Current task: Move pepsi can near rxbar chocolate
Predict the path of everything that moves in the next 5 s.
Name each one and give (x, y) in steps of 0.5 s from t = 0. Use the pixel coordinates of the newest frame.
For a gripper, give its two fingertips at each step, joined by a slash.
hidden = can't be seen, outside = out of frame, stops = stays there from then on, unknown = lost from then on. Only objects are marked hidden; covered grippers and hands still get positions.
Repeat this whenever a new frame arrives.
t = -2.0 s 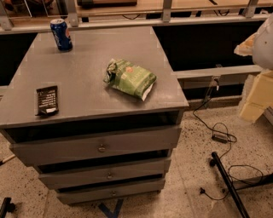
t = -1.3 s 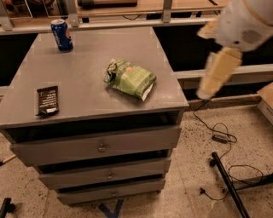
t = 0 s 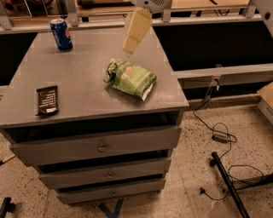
robot gripper with yellow fingers: (126, 56)/(123, 0) (112, 50)/(109, 0) (93, 46)/(102, 1) (88, 43)/(100, 4) (85, 40)/(98, 6) (78, 37)/(93, 10) (70, 34)/(85, 14) (62, 38)/(77, 18) (52, 42)/(66, 22) (49, 42)/(63, 22) (47, 42)/(61, 22)

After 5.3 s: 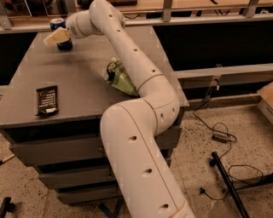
blue Pepsi can: (62, 35) (62, 35) (62, 35) (59, 36) (57, 36) (54, 38) (54, 33) (54, 28) (53, 30) (51, 33) (45, 37)
robot gripper with yellow fingers: (45, 42)/(59, 22) (44, 42)/(59, 23) (43, 42)/(59, 24) (47, 38)/(56, 28) (47, 36)/(52, 30) (44, 37)/(50, 31) (44, 33)/(49, 27) (44, 27)/(49, 22) (42, 29)/(47, 23) (40, 31)/(45, 25) (35, 35)/(39, 29)

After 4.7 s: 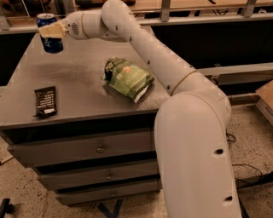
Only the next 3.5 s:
blue Pepsi can: (50, 34) (45, 40) (43, 50) (43, 60) (42, 64) (42, 65) stops
robot gripper with yellow fingers: (39, 32)/(44, 26) (34, 38)/(38, 32) (32, 48)/(36, 41) (32, 60)/(36, 52) (30, 63)/(35, 54) (29, 64)/(35, 52) (28, 68)/(36, 46) (39, 47)/(46, 27)

